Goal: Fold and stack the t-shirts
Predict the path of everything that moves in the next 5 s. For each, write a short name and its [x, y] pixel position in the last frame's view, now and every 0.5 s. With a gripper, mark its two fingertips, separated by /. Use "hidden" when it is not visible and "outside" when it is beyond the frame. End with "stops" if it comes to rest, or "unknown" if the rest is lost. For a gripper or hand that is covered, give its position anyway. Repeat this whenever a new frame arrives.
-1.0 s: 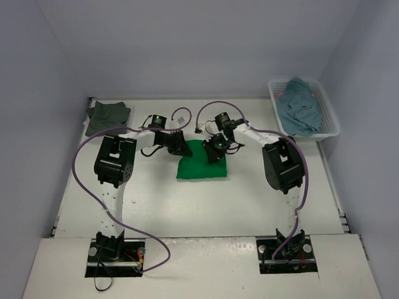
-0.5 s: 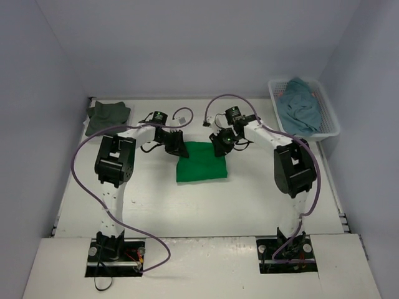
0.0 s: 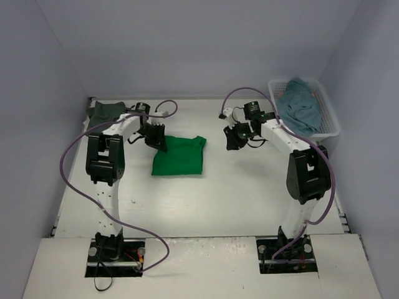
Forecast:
folded green t-shirt: [178, 156] [161, 144] [143, 132] [130, 124] [121, 118] [117, 113] [113, 116] [111, 116] [110, 116] stops
left gripper: [165, 152]/[167, 150] [149, 137]/[152, 136] [134, 122]/[137, 121] [122, 113]/[125, 113] [110, 108]/[114, 107] [105, 104]/[108, 103] [98, 107]/[102, 107] [97, 107]/[100, 107] [97, 109]/[101, 108] [99, 112]/[102, 111] [101, 115]/[104, 114]

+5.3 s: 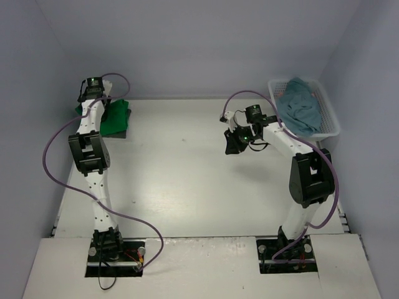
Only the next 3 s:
left gripper: [102, 117]/[105, 116] [96, 109]/[103, 107] [107, 119]/[118, 118] [110, 124]/[121, 123] [107, 115]/[118, 115] [113, 123]/[123, 119] [118, 159]/[132, 153]
right gripper: [226, 154]/[229, 154] [226, 154]/[229, 154] [226, 154]/[229, 154] [226, 154]/[229, 154] [228, 148]/[239, 150] [246, 136]/[256, 142] [266, 144]/[273, 149]

